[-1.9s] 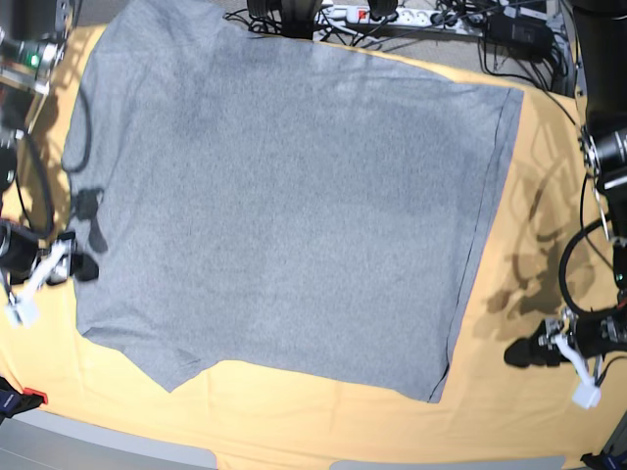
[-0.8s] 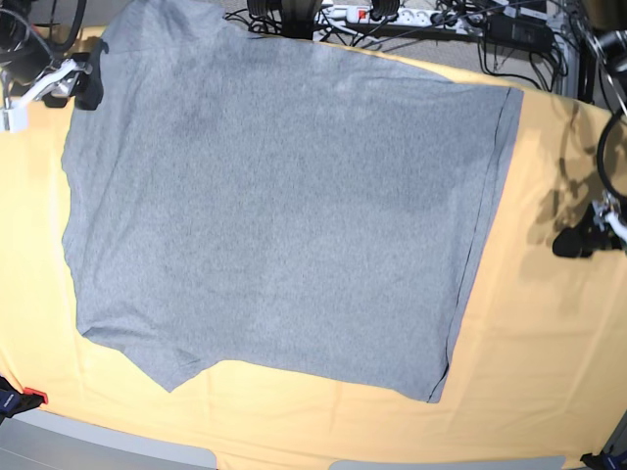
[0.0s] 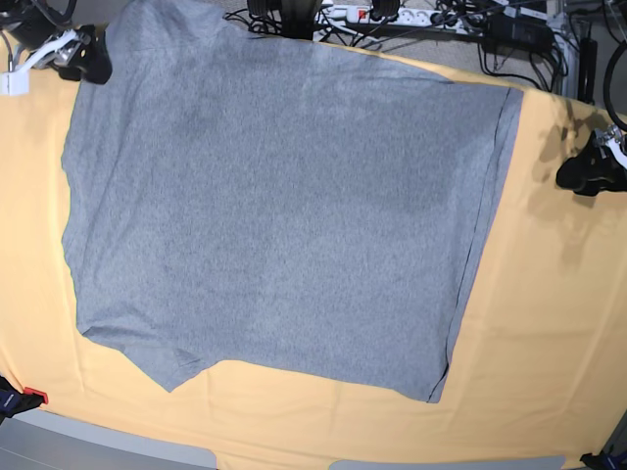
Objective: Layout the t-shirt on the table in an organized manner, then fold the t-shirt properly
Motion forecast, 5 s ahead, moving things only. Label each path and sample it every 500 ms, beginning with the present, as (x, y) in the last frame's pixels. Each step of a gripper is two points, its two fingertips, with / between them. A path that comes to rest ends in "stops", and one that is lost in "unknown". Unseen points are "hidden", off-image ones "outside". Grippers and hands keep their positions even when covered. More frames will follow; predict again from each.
robot's left gripper: (576, 191)/(561, 183) (574, 189)/(560, 181) (562, 132)/(548, 124) (562, 116)/(542, 107) (564, 152)/(544, 140) (536, 116)/(517, 105) (532, 120)/(512, 111) (509, 112)/(491, 101) (525, 109)/(506, 98) (519, 108)/(501, 97) (515, 95)/(502, 88)
robot's right gripper: (110, 71)/(87, 71) (127, 64)/(113, 64) (122, 60)/(118, 61) (123, 63)/(117, 63) stops

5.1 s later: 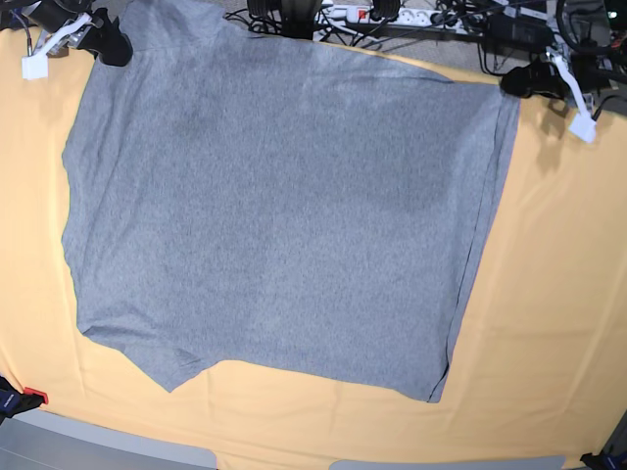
grey t-shirt: (275, 202) (275, 202) (273, 202) (271, 203) (271, 205) (274, 202) (274, 201) (274, 201) (275, 196) (276, 191) (275, 187)
robot's left gripper: (510, 88)/(507, 86) (510, 104)/(509, 103) (500, 117)/(499, 116) (497, 127)/(496, 125) (523, 127)/(521, 125) (530, 108)/(528, 107) (532, 108)/(530, 107) (531, 108)/(530, 107) (527, 92)/(525, 91) (554, 84)/(553, 83) (554, 84)/(553, 83)
robot's right gripper: (123, 66)/(116, 66) (123, 66)/(116, 66) (113, 78)/(111, 78) (94, 85)/(92, 86) (93, 83)/(91, 84) (99, 68)/(96, 69) (99, 59)/(97, 60) (99, 59)/(97, 60) (100, 53)/(98, 54) (103, 28)/(101, 29) (106, 25)/(103, 27)

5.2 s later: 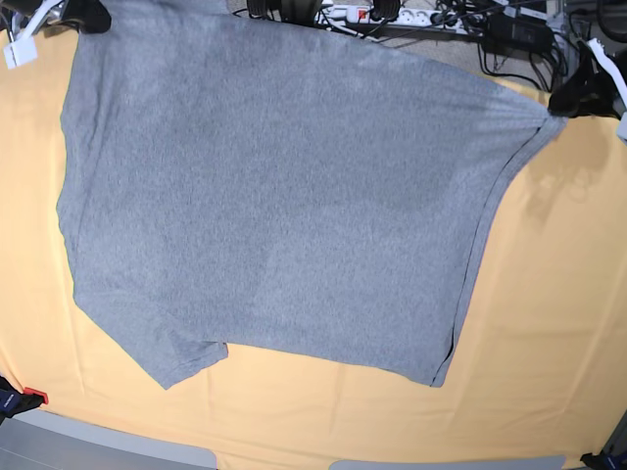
grey t-shirt: (274, 185) (268, 197) (262, 209) (257, 220) (258, 230) stops
robot's left gripper: (557, 106)/(556, 105) (513, 118)/(512, 117) (508, 155)/(506, 154) (534, 193)/(533, 192) (506, 189)/(505, 188) (508, 204)/(506, 203) (517, 215)/(498, 201) stops
robot's right gripper: (105, 32)/(103, 33) (102, 72)/(99, 73) (96, 113)/(94, 115) (84, 134)/(82, 135) (79, 158)/(76, 159) (100, 160)/(97, 162) (102, 162)/(63, 177) (123, 132)/(89, 153) (124, 87)/(92, 99) (146, 65)/(113, 71) (143, 87)/(110, 92)

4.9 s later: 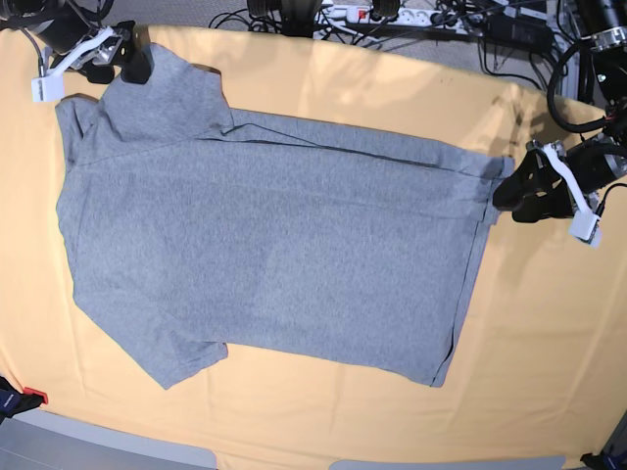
robot's left gripper: (517, 214)/(498, 201) (516, 214)/(497, 200) (516, 214)/(497, 201) (516, 214)/(497, 200) (516, 214)/(497, 200) (515, 211)/(497, 198) (515, 211)/(497, 198) (517, 214)/(499, 200) (517, 218)/(503, 208) (532, 219)/(514, 205) (534, 218)/(515, 203)
robot's right gripper: (144, 83)/(110, 89) (135, 95)/(101, 95) (142, 93)/(131, 94) (128, 111)/(126, 112) (120, 177)/(118, 178) (104, 214)/(102, 215) (127, 209)/(125, 210) (105, 210)/(75, 211) (70, 189)/(68, 189) (76, 131)/(38, 139) (89, 119)/(57, 123)

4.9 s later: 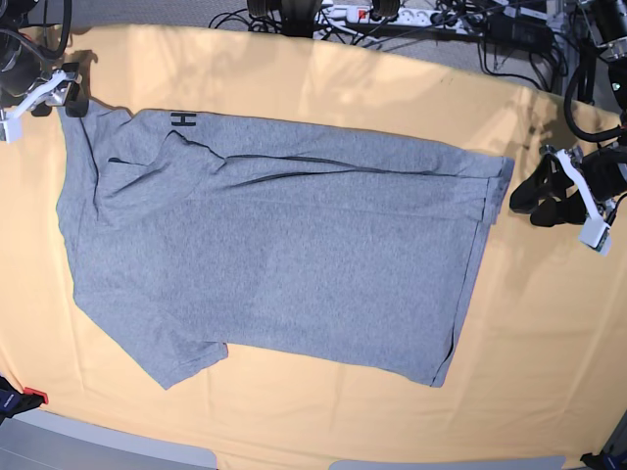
robot's left gripper: (534, 218)/(515, 203) (534, 218)/(514, 203) (534, 218)/(514, 203) (534, 218)/(514, 203) (543, 221)/(524, 205) (525, 183)/(504, 173) (531, 180)/(508, 176) (522, 169)/(499, 165) (506, 164)/(488, 161) (496, 162)/(485, 159) (509, 176)/(508, 176)
robot's right gripper: (87, 117)/(54, 120) (72, 134)/(70, 135) (91, 120)/(66, 124) (84, 122)/(81, 122) (63, 127)/(59, 128) stops

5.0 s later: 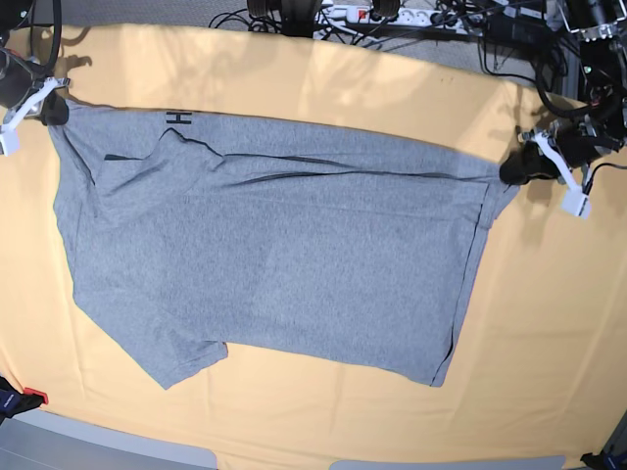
grey t-shirt: (260, 238) (260, 220) (261, 201) (261, 190) (261, 183) (262, 176) (262, 171) stops
robot's left gripper: (509, 176)/(508, 176) (524, 170)/(523, 170) (523, 128)/(522, 127) (529, 125)/(528, 124) (519, 106)/(518, 105) (519, 102)/(518, 101) (521, 86)/(520, 85) (531, 95)/(514, 78) (580, 188)/(560, 173) (545, 242)/(529, 238) (493, 294)/(475, 295)
robot's right gripper: (65, 125)/(61, 125) (65, 100)/(61, 101) (65, 73)/(62, 75) (67, 58)/(63, 60) (68, 46)/(64, 47) (68, 37)/(65, 38) (68, 36)/(64, 38) (75, 32)/(50, 44) (55, 66)/(27, 79) stops

